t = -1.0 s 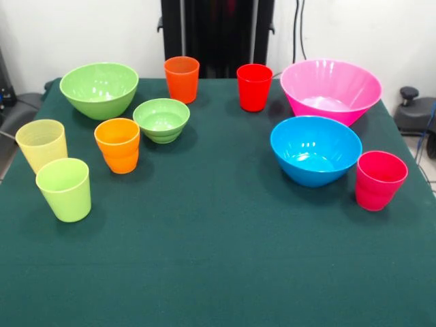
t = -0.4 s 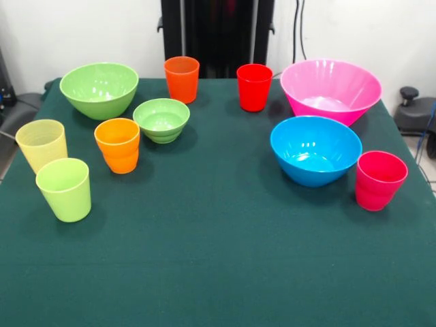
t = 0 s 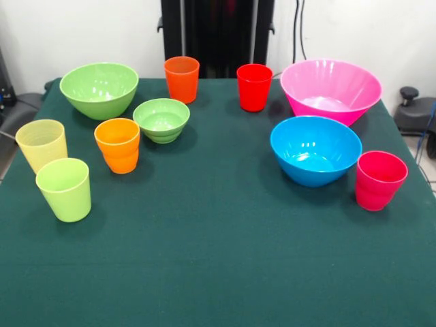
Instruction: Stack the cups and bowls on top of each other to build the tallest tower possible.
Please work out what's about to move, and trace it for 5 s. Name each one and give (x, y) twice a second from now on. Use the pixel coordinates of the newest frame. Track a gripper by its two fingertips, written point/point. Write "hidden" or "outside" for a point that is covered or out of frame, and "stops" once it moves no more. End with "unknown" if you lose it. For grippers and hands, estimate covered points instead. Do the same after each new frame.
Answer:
gripper: outside (319, 2)/outside (310, 22)/(288, 18) (307, 29)/(285, 24) (303, 40)/(282, 35) (294, 51)/(273, 46) (282, 66)/(263, 60) (278, 72)/(259, 66) (266, 74)/(247, 68) (250, 76)/(232, 70) (247, 78)/(229, 71)

